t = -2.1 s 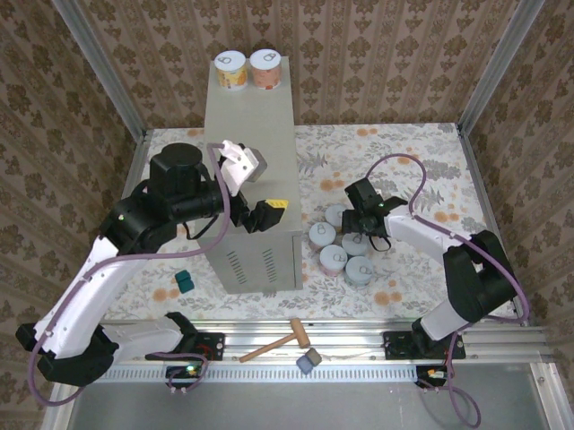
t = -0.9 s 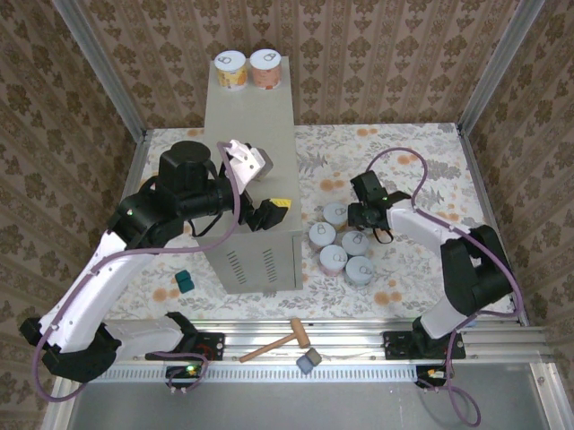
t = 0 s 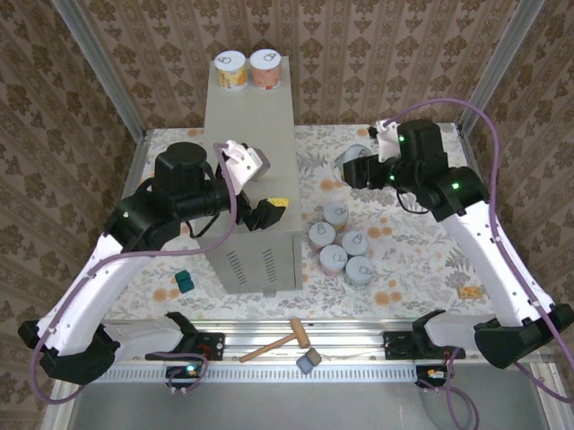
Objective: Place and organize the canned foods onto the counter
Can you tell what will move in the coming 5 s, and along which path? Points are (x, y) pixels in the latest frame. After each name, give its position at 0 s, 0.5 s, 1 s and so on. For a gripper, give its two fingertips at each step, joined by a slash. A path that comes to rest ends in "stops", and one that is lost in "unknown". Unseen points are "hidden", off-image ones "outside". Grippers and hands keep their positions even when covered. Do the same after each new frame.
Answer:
light blue labelled can: (353, 162) (326, 159) (295, 168) (285, 167) (274, 166) (269, 166) (271, 165) (265, 158) (247, 140) (236, 122) (230, 107)
robot's left gripper: (262, 166)/(286, 201) (252, 163)/(277, 199) (243, 166)/(270, 202) (232, 169)/(260, 203) (225, 170)/(254, 203) (231, 166)/(260, 197) (250, 158)/(277, 187) (259, 150)/(281, 171) (238, 134)/(261, 150) (222, 112)/(246, 124) (218, 98)/(244, 111)
robot's right gripper: (347, 167)/(370, 161) (329, 160)/(347, 152) (297, 170)/(315, 158) (276, 170)/(297, 152) (259, 175)/(282, 152) (271, 167)/(302, 137) (323, 198)/(354, 167) (329, 208)/(358, 178) (320, 212)/(349, 184) (312, 207)/(340, 178) (307, 206)/(335, 178)

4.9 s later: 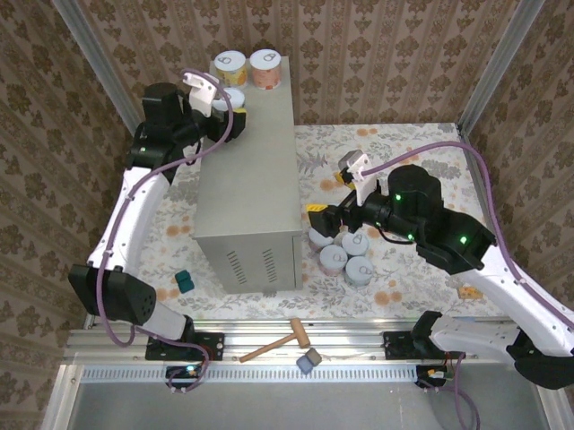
light blue labelled can: (230, 107) (230, 107) (231, 105) (231, 99) (231, 95) stops
robot's left gripper: (219, 99)/(243, 112) (215, 108)/(242, 121) (216, 105)/(239, 116) (216, 98)/(239, 108) (216, 96)/(238, 106) (216, 95)/(240, 106) (201, 106)/(234, 118) (161, 113)/(198, 116) (164, 114)/(201, 117) (223, 123)/(253, 139) (275, 156)/(298, 180)
robot's right gripper: (308, 206)/(336, 178) (300, 203)/(327, 176) (298, 203)/(325, 175) (298, 203)/(325, 175) (298, 203)/(325, 175) (298, 202)/(325, 175) (298, 202)/(325, 175) (297, 199)/(325, 172) (329, 174)/(368, 164) (351, 195)/(388, 193) (334, 207)/(367, 206)

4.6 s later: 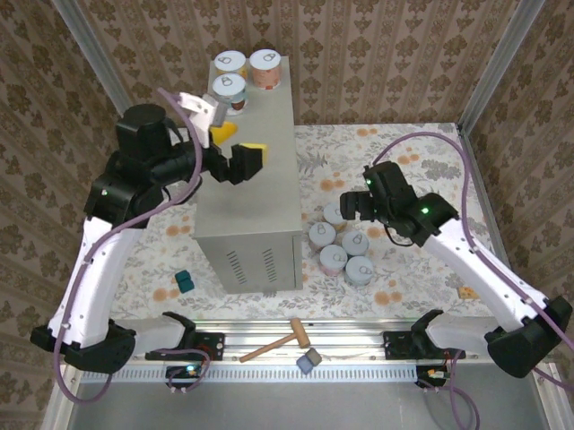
yellow labelled can: (335, 216) (335, 216) (335, 216) (337, 216) (341, 215) (347, 212) (346, 197) (340, 172) (329, 151) (291, 166) (276, 164)
robot's left gripper: (237, 129)/(265, 149) (281, 159)/(303, 184) (299, 169)/(318, 201) (297, 166)/(317, 200) (297, 165)/(317, 199) (296, 165)/(317, 198) (294, 162)/(314, 197) (274, 158)/(297, 196) (249, 160)/(275, 198) (232, 173)/(258, 213) (224, 174)/(252, 214)
robot's right gripper: (349, 201)/(386, 199) (331, 208)/(363, 208) (322, 206)/(352, 209) (325, 209)/(355, 212) (335, 212)/(361, 215) (341, 212)/(364, 215) (347, 202)/(371, 202) (342, 168)/(368, 165) (325, 151)/(347, 141) (287, 164)/(308, 150) (269, 166)/(291, 148)

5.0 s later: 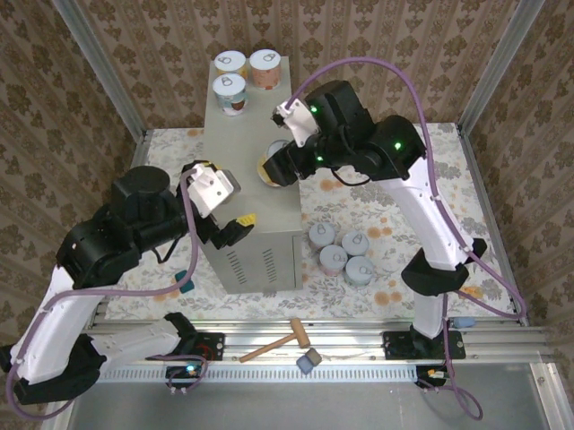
yellow labelled can: (276, 164) (277, 164) (277, 165) (277, 165) (278, 165) (277, 163) (276, 143) (277, 115) (268, 100) stops
robot's left gripper: (224, 174)/(252, 214) (221, 174)/(249, 213) (220, 171)/(249, 209) (221, 169)/(250, 207) (222, 163)/(251, 201) (222, 165)/(251, 202) (222, 165)/(251, 202) (221, 165)/(251, 201) stops
robot's right gripper: (269, 166)/(291, 148) (261, 168)/(286, 147) (257, 169)/(286, 143) (271, 179)/(302, 151) (270, 187)/(300, 162) (267, 174)/(291, 156) (269, 149)/(293, 136) (269, 121)/(293, 109) (259, 107)/(284, 95) (260, 116)/(285, 103) (261, 114)/(284, 103)

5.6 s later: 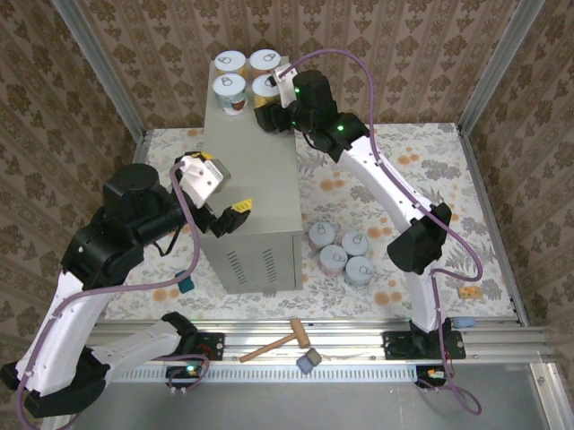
robot's right gripper: (261, 107)/(284, 96) (259, 106)/(282, 95) (259, 107)/(282, 96) (256, 111)/(287, 96) (295, 108)/(328, 98) (293, 88)/(326, 80) (290, 94)/(322, 87) (289, 93)/(321, 87) (288, 94)/(319, 88) (291, 105)/(322, 99) (290, 106)/(321, 100)

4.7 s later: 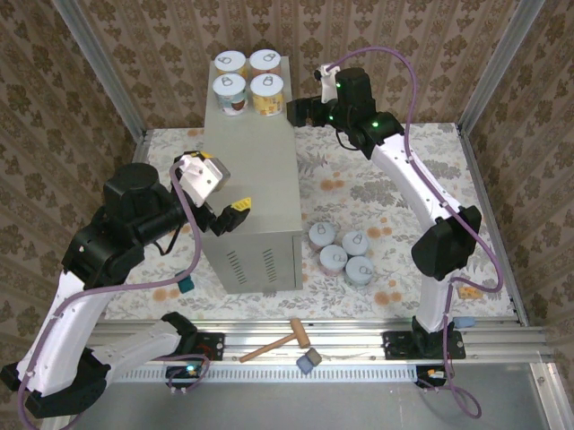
robot's left gripper: (217, 162)/(248, 198) (217, 162)/(248, 198) (217, 163)/(248, 199) (217, 163)/(248, 199) (217, 163)/(248, 199) (221, 163)/(251, 198) (236, 156)/(264, 192) (271, 163)/(293, 203) (291, 173)/(310, 213) stops
robot's right gripper: (291, 106)/(322, 100) (287, 106)/(318, 99) (285, 106)/(316, 98) (285, 104)/(316, 97) (284, 105)/(315, 98) (299, 120)/(331, 112) (337, 169)/(372, 161) (343, 224)/(375, 218) (321, 240)/(349, 228) (312, 240)/(339, 226) (310, 240)/(336, 227)

